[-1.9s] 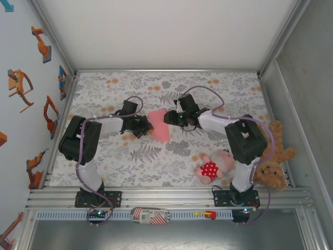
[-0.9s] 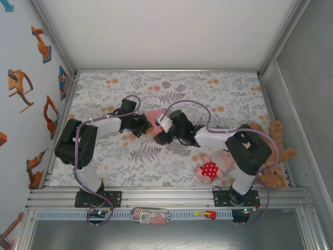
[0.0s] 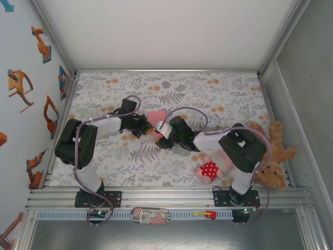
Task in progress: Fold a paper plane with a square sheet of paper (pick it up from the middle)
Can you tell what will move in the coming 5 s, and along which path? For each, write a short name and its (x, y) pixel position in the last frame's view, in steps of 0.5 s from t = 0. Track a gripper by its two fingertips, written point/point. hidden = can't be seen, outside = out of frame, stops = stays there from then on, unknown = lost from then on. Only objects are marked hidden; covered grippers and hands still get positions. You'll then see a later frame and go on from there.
robot's left gripper: (153, 130)/(153, 129) (153, 130)/(154, 130) (152, 131)/(153, 130) (145, 121)/(148, 118) (154, 124)/(155, 123) stops
robot's right gripper: (156, 141)/(160, 134) (155, 137)/(158, 132) (155, 135)/(155, 135) (154, 138)/(154, 138) (152, 138)/(152, 138) (157, 135)/(157, 135) stops

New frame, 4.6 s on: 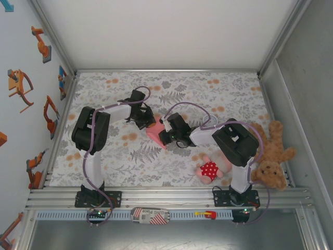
robot's left gripper: (155, 125)/(155, 124) (155, 124)/(155, 124) (150, 121)/(153, 119) (154, 132)/(155, 131) (156, 135)/(157, 135) (155, 137)/(156, 136) (154, 136)/(156, 135) (152, 122)/(153, 121) (153, 125)/(154, 124) stops

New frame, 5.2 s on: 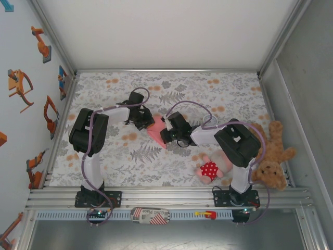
robot's left gripper: (153, 125)/(154, 124) (153, 125)/(154, 124) (150, 116)/(152, 115) (156, 133)/(157, 132) (155, 136)/(156, 135) stops
robot's right gripper: (161, 134)/(162, 134) (161, 135)/(162, 135) (161, 135)/(161, 135) (161, 135)/(161, 135) (161, 135)/(161, 135) (161, 135)/(161, 135) (160, 134)/(163, 133) (164, 127)/(166, 127) (158, 139)/(158, 139) (157, 140)/(157, 140) (159, 143)/(159, 143)

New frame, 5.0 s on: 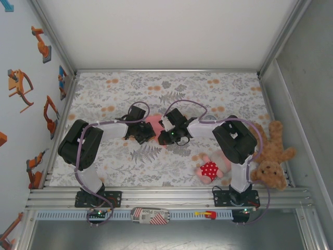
robot's left gripper: (154, 137)/(155, 136) (154, 137)/(154, 136) (154, 137)/(154, 136) (154, 137)/(155, 136) (155, 132)/(155, 132) (160, 137)/(160, 137) (155, 137)/(156, 137) (141, 133)/(142, 133) (138, 126)/(140, 125) (153, 136)/(154, 136) (155, 137)/(156, 136)
robot's right gripper: (159, 143)/(159, 143) (160, 143)/(160, 143) (167, 150)/(167, 150) (160, 142)/(160, 142) (162, 143)/(162, 143) (162, 143)/(162, 143) (162, 143)/(162, 143) (162, 143)/(162, 143) (158, 136)/(158, 136) (159, 138)/(159, 138) (160, 140)/(160, 140)

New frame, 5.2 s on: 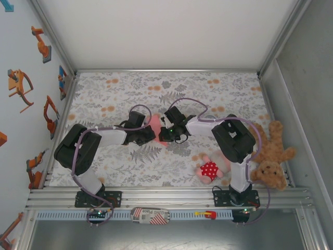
robot's left gripper: (154, 137)/(155, 137) (142, 135)/(144, 134) (143, 134)/(146, 132) (145, 137)/(151, 133) (148, 135)/(153, 131) (153, 131)/(156, 127) (154, 132)/(156, 131) (151, 133)/(152, 132) (152, 130)/(152, 129) (152, 131)/(152, 130) (149, 130)/(150, 130)
robot's right gripper: (160, 140)/(160, 140) (161, 140)/(161, 140) (158, 137)/(158, 137) (159, 134)/(160, 134) (160, 134)/(161, 134) (161, 135)/(162, 135) (161, 135)/(161, 135) (165, 130)/(170, 129) (157, 137)/(161, 134) (157, 141)/(160, 138) (158, 140)/(160, 139)

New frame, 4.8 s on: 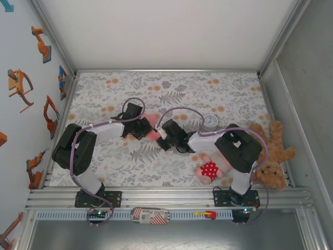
robot's left gripper: (151, 131)/(152, 130) (149, 131)/(149, 130) (149, 131)/(149, 131) (148, 131)/(149, 131) (136, 127)/(140, 124) (131, 132)/(135, 128) (143, 135)/(147, 131) (147, 133)/(151, 129) (146, 135)/(151, 130) (147, 135)/(151, 131) (149, 129)/(151, 127)

